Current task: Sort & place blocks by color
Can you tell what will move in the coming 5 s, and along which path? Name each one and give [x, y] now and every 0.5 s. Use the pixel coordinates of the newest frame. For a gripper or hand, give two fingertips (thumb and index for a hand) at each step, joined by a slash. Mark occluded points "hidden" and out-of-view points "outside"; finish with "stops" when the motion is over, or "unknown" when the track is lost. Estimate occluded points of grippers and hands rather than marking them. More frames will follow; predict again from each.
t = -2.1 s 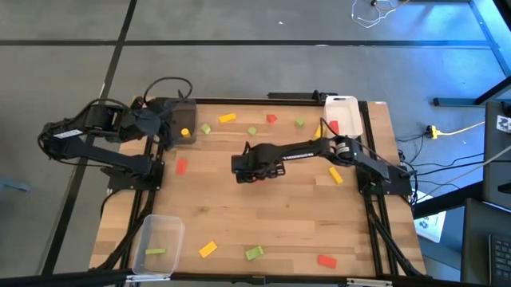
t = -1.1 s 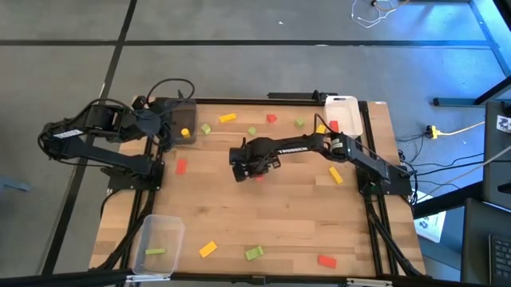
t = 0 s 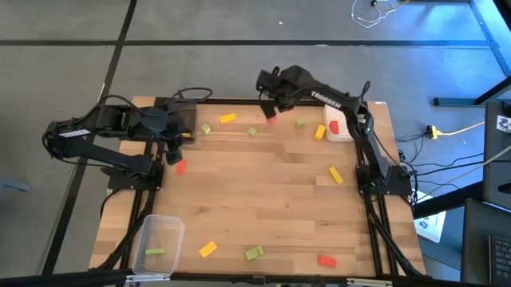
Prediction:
red rectangular block: hidden [326, 100] [332, 107] [341, 115] [346, 120] stops
robot's left gripper: [193, 132]/[194, 138] [209, 122]/[211, 127] [219, 122]/[221, 126] [221, 122]/[224, 126] [219, 120]/[222, 124] [216, 119]/[219, 123] [216, 120]/[219, 124] [217, 123]/[220, 127] stops
robot's right gripper: [285, 107]/[287, 106] [314, 99]/[317, 97] [340, 114]/[342, 112] [339, 119]/[344, 117] [327, 112]/[333, 109] [306, 112]/[309, 108] [302, 114]/[303, 113] [296, 111]/[302, 105] [295, 118]/[302, 113] [297, 125]/[303, 119] [298, 123]/[304, 117]

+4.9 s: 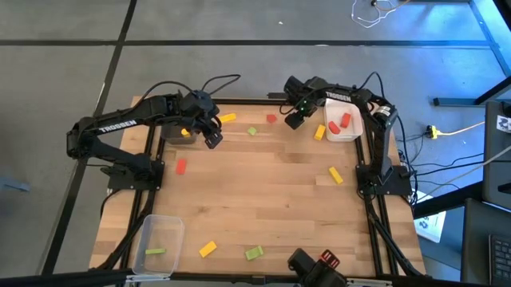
robot's right gripper: [298, 123]/[305, 117] [298, 123]/[304, 117] [298, 123]/[304, 117] [299, 129]/[304, 124] [292, 125]/[296, 122] [270, 128]/[272, 124] [258, 136]/[258, 131] stops

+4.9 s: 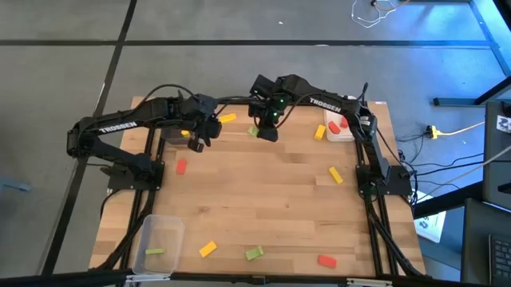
robot's left gripper: [220, 123]/[218, 129] [221, 120]/[217, 131] [221, 120]/[217, 131] [231, 121]/[227, 132] [242, 122]/[240, 134] [247, 131]/[243, 143] [251, 131]/[246, 142] [251, 129]/[247, 139] [254, 130]/[251, 139] [253, 134]/[250, 141] [230, 142]/[228, 148]
robot's right gripper: [258, 137]/[258, 132] [258, 137]/[258, 132] [256, 140]/[256, 135] [251, 139]/[250, 135] [251, 142]/[249, 137] [249, 143]/[247, 139] [250, 144]/[247, 139] [249, 144]/[247, 139] [249, 143]/[247, 139] [250, 145]/[246, 138] [255, 133]/[252, 124]

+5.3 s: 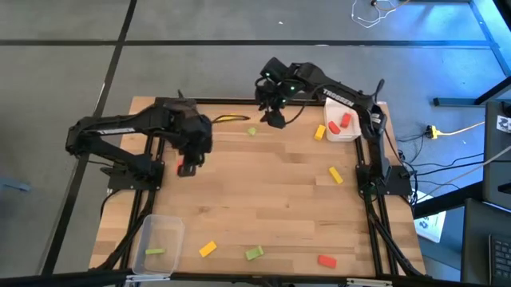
human hand: outside outside outside outside outside [291, 285]/[295, 276] [292, 275]/[295, 265] [289, 263]/[292, 253] [284, 257]/[286, 247] [283, 255]/[285, 245] [283, 259]/[286, 250]
robot's left gripper: [203, 159]/[202, 165] [170, 189]/[170, 195] [165, 224]/[167, 229] [162, 229]/[165, 236] [164, 225]/[169, 234] [186, 201]/[191, 207] [190, 179]/[195, 185] [199, 150]/[205, 156] [207, 139]/[212, 145] stops
robot's right gripper: [261, 122]/[260, 112] [264, 116]/[263, 104] [266, 117]/[265, 106] [266, 117]/[265, 106] [266, 117]/[266, 106] [270, 115]/[271, 103] [272, 116]/[269, 104] [274, 117]/[270, 107] [272, 121]/[267, 112] [273, 123]/[269, 114] [270, 121]/[268, 116]

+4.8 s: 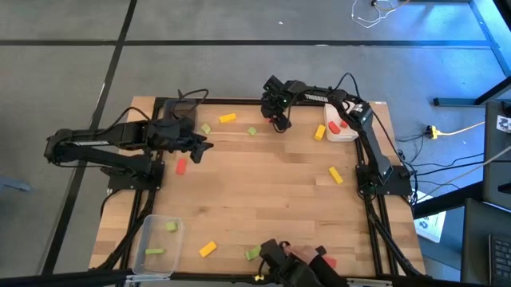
red cube: [271, 118] hidden hidden hidden hidden hidden hidden [340, 120] [340, 121] [339, 121] hidden
human hand: [282, 256]/[284, 246] [285, 263]/[290, 254] [299, 269]/[306, 258] [318, 281]/[325, 271] outside outside outside outside outside outside outside
robot's left gripper: [208, 138]/[213, 144] [208, 139]/[213, 145] [210, 139]/[215, 146] [217, 133]/[221, 142] [218, 128]/[221, 137] [222, 120]/[225, 129] [236, 124]/[238, 134] [238, 124]/[240, 134] [237, 124]/[239, 134] [232, 125]/[234, 135] [214, 145]/[216, 153]
robot's right gripper: [271, 122]/[267, 114] [274, 125]/[272, 120] [278, 114]/[276, 108] [288, 104]/[289, 98] [298, 92]/[301, 87] [329, 102]/[335, 99] [337, 107]/[343, 106] [333, 118]/[339, 117] [329, 118]/[340, 116] [323, 125]/[333, 121] [303, 149]/[307, 139]

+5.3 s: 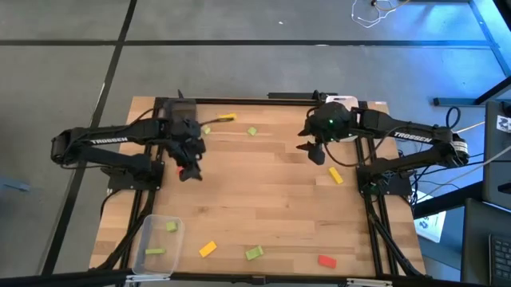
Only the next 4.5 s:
robot's left gripper: [202, 172]/[202, 179] [191, 207]/[189, 215] [201, 228]/[199, 238] [211, 245]/[213, 256] [209, 244]/[212, 255] [207, 240]/[211, 250] [208, 241]/[211, 252] [205, 236]/[208, 247] stops
robot's right gripper: [296, 148]/[298, 136] [297, 156]/[296, 144] [295, 152]/[294, 140] [296, 153]/[294, 140] [296, 153]/[294, 140] [296, 153]/[294, 140] [296, 153]/[294, 140] [296, 153]/[294, 140] [298, 162]/[294, 150] [298, 164]/[294, 151]

